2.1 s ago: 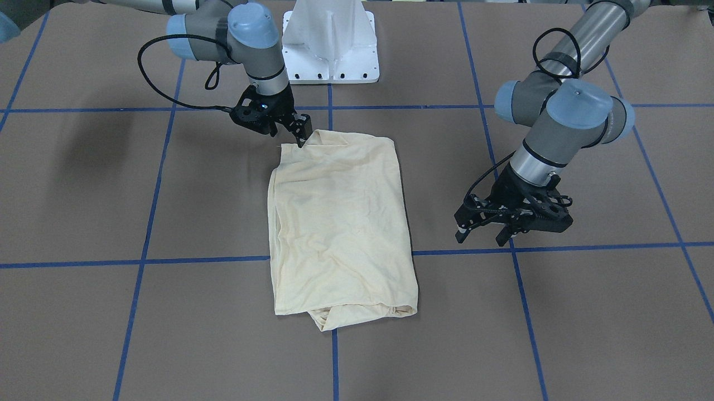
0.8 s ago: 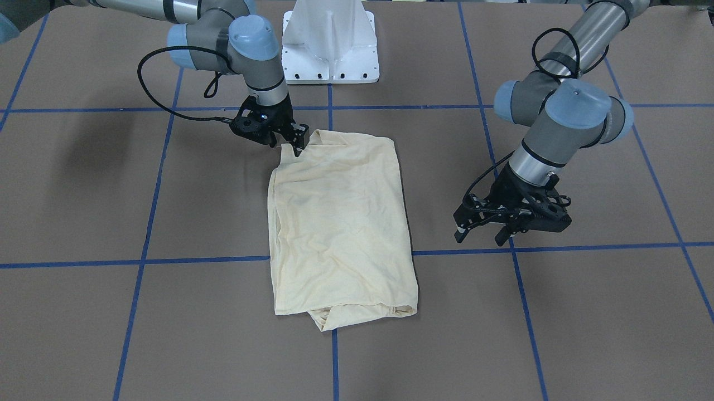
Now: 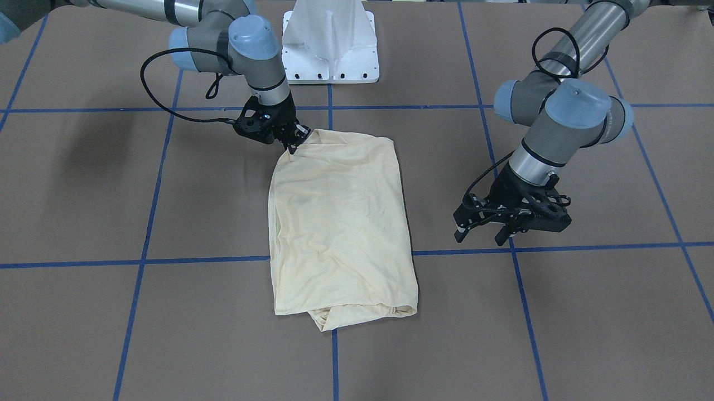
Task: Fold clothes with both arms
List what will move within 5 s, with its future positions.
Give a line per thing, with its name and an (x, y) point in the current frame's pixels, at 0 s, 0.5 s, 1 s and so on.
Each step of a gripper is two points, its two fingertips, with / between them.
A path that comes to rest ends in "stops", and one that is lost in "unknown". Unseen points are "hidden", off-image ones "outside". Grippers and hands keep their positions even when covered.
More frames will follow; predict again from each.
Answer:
robot's right gripper: (294, 153)/(289, 151) (292, 150)/(291, 149) (291, 149)/(289, 148) (306, 150)/(281, 143) (319, 155)/(288, 146) (318, 156)/(287, 146) (314, 156)/(283, 144) stops

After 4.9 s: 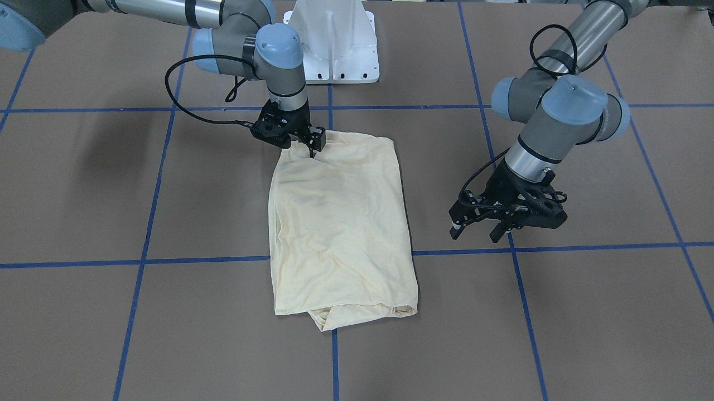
robot's left gripper: (490, 240)/(453, 237) (489, 240)/(452, 236) (486, 238)/(449, 234) (448, 191)/(415, 187) (407, 140)/(379, 138) (398, 136)/(373, 136) (397, 139)/(372, 140) (394, 142)/(369, 144) (386, 144)/(372, 145) (377, 141)/(376, 141) (372, 130)/(371, 130)
robot's right gripper: (313, 156)/(286, 146) (308, 156)/(292, 150) (301, 155)/(297, 153) (301, 150)/(299, 149) (301, 151)/(299, 150) (300, 152)/(299, 151) (301, 150)/(299, 150) (301, 150)/(299, 150) (300, 151)/(299, 150) (300, 152)/(298, 152) (298, 143)/(296, 142)

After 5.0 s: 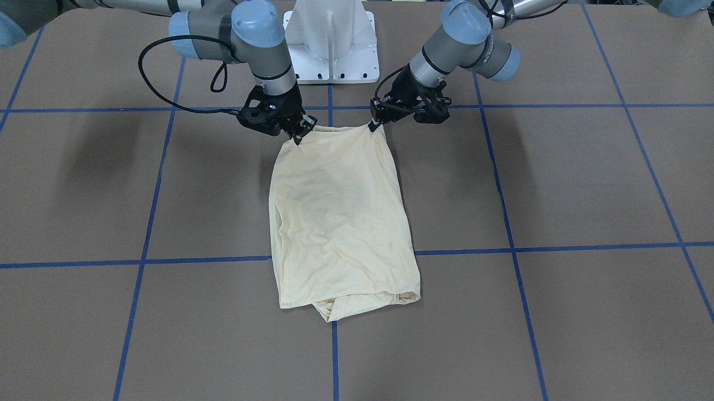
cream cloth garment: (340, 221) (338, 199) (336, 188) (337, 202) (337, 216) (338, 226) stops
robot's left gripper: (372, 130)/(370, 130) (371, 107)/(370, 107) (372, 96)/(371, 96) (366, 121)/(364, 121) (382, 181)/(380, 180) (389, 216)/(387, 216) (389, 221)/(387, 221) (389, 225)/(383, 226) (414, 231)/(383, 232) (451, 235)/(415, 236) (498, 239)/(461, 238)
robot's right gripper: (298, 142)/(296, 141) (294, 114)/(292, 113) (292, 115)/(290, 115) (282, 138)/(280, 137) (285, 183)/(283, 183) (287, 225)/(285, 224) (298, 243)/(296, 242) (299, 247)/(296, 246) (296, 260)/(269, 250) (320, 243)/(280, 232) (347, 198)/(307, 190)

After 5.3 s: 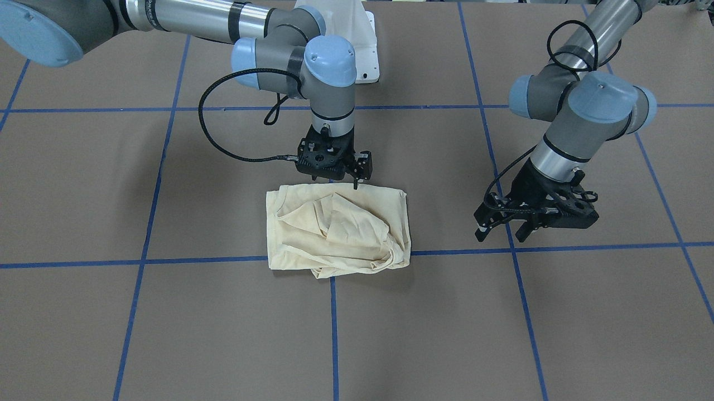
robot's right gripper: (354, 187)/(316, 179) (354, 208)/(316, 201) (351, 224)/(313, 218) (339, 247)/(299, 241) (347, 255)/(305, 250) (365, 217)/(323, 214) (364, 212)/(330, 223) (355, 208)/(327, 224) (352, 202)/(330, 216) (347, 205)/(334, 213) (336, 216)/(336, 217)

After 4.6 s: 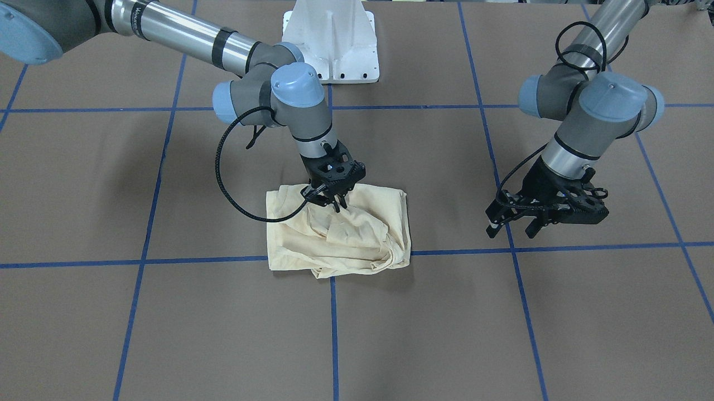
robot's left gripper: (525, 236)/(489, 235) (524, 236)/(488, 235) (524, 236)/(488, 235) (522, 236)/(486, 235) (520, 236)/(484, 235) (520, 235)/(483, 233) (545, 228)/(507, 223) (622, 236)/(578, 230) (666, 241)/(620, 239) (683, 238)/(637, 239) outside
robot's right gripper: (343, 208)/(337, 211) (335, 220)/(334, 220) (319, 248)/(319, 249) (310, 279)/(309, 279) (301, 291)/(291, 294) (309, 289)/(268, 301) (266, 281)/(215, 293) (165, 273)/(106, 282) (58, 278)/outside outside outside

